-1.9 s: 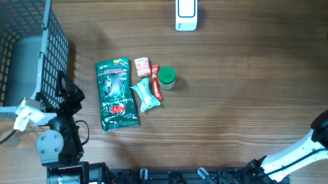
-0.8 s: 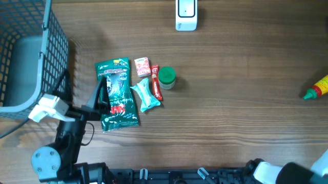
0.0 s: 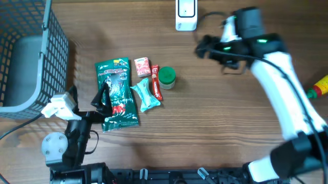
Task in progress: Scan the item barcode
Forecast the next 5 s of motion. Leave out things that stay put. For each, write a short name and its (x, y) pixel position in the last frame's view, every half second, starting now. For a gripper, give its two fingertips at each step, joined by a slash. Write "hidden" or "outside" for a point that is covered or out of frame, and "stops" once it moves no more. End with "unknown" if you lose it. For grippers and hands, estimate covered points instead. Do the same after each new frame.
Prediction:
green-lidded jar: (167, 78) (167, 78) (167, 78) (175, 81) (184, 86) (184, 86) (184, 86) (185, 87) (185, 88) (187, 85) (193, 79)
robot's left gripper: (76, 87)/(103, 84) (77, 93)/(102, 87) (80, 98)/(105, 91) (80, 98)/(105, 92) (87, 113)/(110, 105) (91, 125)/(114, 116) stops
robot's right gripper: (193, 52)/(216, 60) (167, 65)/(189, 71) (156, 68)/(178, 71) (164, 79)/(179, 79) (174, 87)/(191, 76) (177, 67)/(205, 69) (178, 75)/(196, 97) (177, 73)/(180, 97) (179, 84)/(184, 98) (189, 89)/(205, 90) (195, 84)/(211, 78)

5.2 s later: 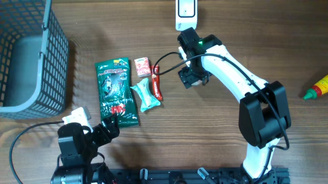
green-lidded jar: (195, 77) hidden (190, 69) (191, 69) (192, 69) (192, 69) (192, 69) (191, 76) (191, 84) (179, 101) (171, 111)
robot's right gripper: (188, 83)/(205, 73) (180, 78)/(202, 68) (172, 54)/(195, 60) (177, 51)/(200, 57) (184, 49)/(207, 56) (184, 53)/(205, 60) (184, 64)/(202, 69) (185, 70)/(199, 73) (182, 86)/(197, 89) (171, 105)/(187, 105) (160, 114)/(177, 112)

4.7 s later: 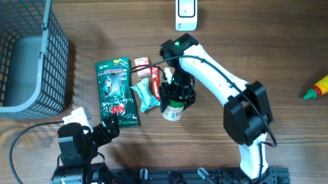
green-lidded jar: (174, 107) (170, 113) (169, 93) hidden hidden hidden hidden hidden hidden (307, 69) (307, 68)
robot's right gripper: (164, 111)/(180, 111) (159, 117)/(176, 114) (160, 93)/(177, 90) (161, 58)/(178, 56) (180, 6)/(198, 8) outside (184, 10)/(200, 6) (272, 28)/(291, 28) (300, 50)/(316, 55) (298, 59)/(321, 70) (281, 18)/(303, 33)

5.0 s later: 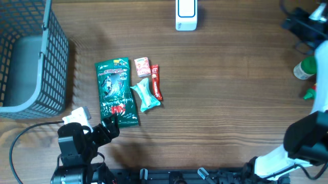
small pink packet: (142, 67) (142, 67) (142, 67) (142, 67) (146, 66) (156, 64) (155, 60) (146, 70) (141, 83) (147, 94) (155, 70)
red stick sachet: (156, 83) (156, 83) (157, 83) (157, 82) (161, 81) (167, 80) stops
robot's right gripper: (281, 18)/(303, 33) (177, 44)/(191, 65) (135, 63)/(148, 76) (135, 67)/(145, 78) (143, 73)/(143, 74) (162, 72)/(163, 72) (173, 53)/(174, 53) (152, 70)/(151, 69) (146, 75)/(146, 74) (158, 97)/(158, 97) (162, 83)/(162, 83)

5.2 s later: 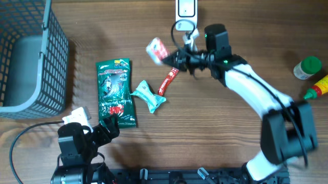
small pink packet: (157, 51) (174, 21) (184, 9) (187, 16) hidden hidden (300, 56) stops
red stick sachet: (169, 80) (169, 80) (169, 80) (169, 80) (169, 80) (169, 80) (169, 80) (169, 80) (169, 80) (167, 81) (178, 82)
robot's right gripper: (163, 57)/(163, 57) (176, 26)/(176, 26) (180, 16)/(180, 16) (187, 28)/(187, 28) (275, 21)/(275, 21) (309, 52)/(310, 53) (298, 32)/(309, 47) (213, 31)/(226, 40) (165, 75)/(176, 79) (158, 81)/(166, 84) (188, 87)/(190, 88)

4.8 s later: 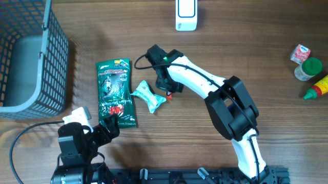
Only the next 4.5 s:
red stick sachet: (169, 83) (192, 81) (192, 81) (186, 84) (171, 93) (156, 97) (161, 99) (166, 101) (165, 92) (165, 101)
robot's right gripper: (174, 89)/(174, 89) (186, 77)/(200, 78) (183, 74)/(197, 76) (197, 82)/(197, 82) (175, 90)/(176, 90) (154, 96)/(154, 96) (152, 94)/(152, 94) (165, 103)/(165, 103) (168, 92)/(168, 92) (165, 106)/(165, 105)

